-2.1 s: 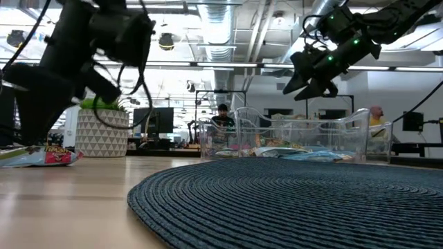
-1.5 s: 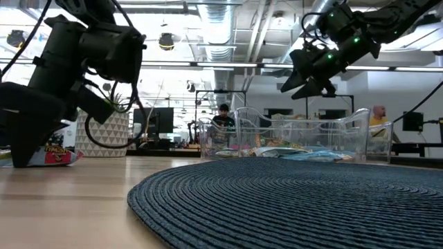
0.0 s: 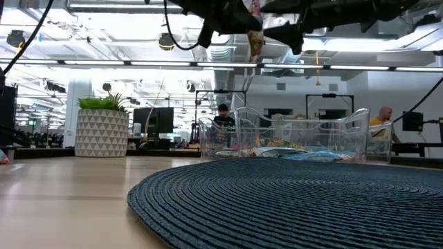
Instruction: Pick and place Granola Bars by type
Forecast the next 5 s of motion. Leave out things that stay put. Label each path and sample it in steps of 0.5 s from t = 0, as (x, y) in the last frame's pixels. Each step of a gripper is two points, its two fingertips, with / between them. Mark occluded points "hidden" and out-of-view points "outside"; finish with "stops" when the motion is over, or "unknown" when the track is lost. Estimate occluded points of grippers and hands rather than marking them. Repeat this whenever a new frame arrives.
light blue and red granola bar: (255, 29) (257, 25) (257, 24) (262, 45) (274, 73) (310, 112) (318, 142) (320, 148) stops
robot's left gripper: (259, 31)/(260, 30) (259, 31)/(260, 30) (261, 26)/(262, 25) (257, 37)/(263, 29) (241, 62)/(252, 55) (191, 99)/(199, 98) (135, 117)/(137, 124) (78, 105)/(78, 113) outside outside outside
robot's right gripper: (265, 13)/(263, 32) (259, 8)/(257, 27) (257, 10)/(257, 16) (257, 13)/(257, 15) (268, 64)/(269, 65) (307, 100)/(308, 100) (318, 111)/(323, 110) (312, 113)/(323, 113) (305, 108)/(316, 110) (300, 105)/(311, 107) (298, 103)/(308, 105)

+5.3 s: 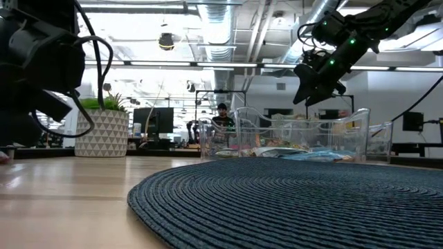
light blue and red granola bar: (1, 157) (1, 155) (134, 113) (212, 72) (249, 36) (268, 26) (271, 28) (292, 67) (319, 115) (324, 135) (323, 146)
robot's left gripper: outside outside (138, 126)/(138, 126) (232, 56)/(232, 56) (251, 22)/(251, 22) (271, 9)/(271, 9) (270, 22)/(270, 22) (265, 39)/(272, 27) (272, 33)/(279, 16) (271, 36)/(279, 20) (273, 32)/(280, 15)
robot's right gripper: (296, 102)/(307, 104) (295, 101)/(305, 104) (276, 78)/(281, 88) (271, 63)/(273, 77) (264, 36)/(263, 53) (261, 25)/(260, 42) (261, 35)/(261, 36) (274, 76)/(275, 77) (313, 109)/(314, 109) (324, 116)/(329, 116) (309, 109)/(320, 111)

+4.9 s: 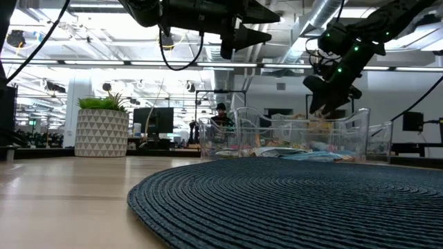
robot's left gripper: (271, 36)/(279, 19) (257, 26)/(257, 10) (219, 36)/(220, 21) (207, 42)/(208, 25) (201, 47)/(197, 29) (173, 69)/(160, 50) (125, 104)/(105, 85) (97, 121)/(72, 113) (75, 78)/(29, 69) (84, 54)/(44, 41) (84, 54)/(44, 41)
robot's right gripper: (313, 112)/(324, 113) (300, 80)/(301, 87) (322, 60)/(318, 70) (341, 49)/(331, 62) (346, 53)/(334, 65) (347, 56)/(335, 68) (345, 64)/(335, 76) (344, 70)/(335, 80) stops

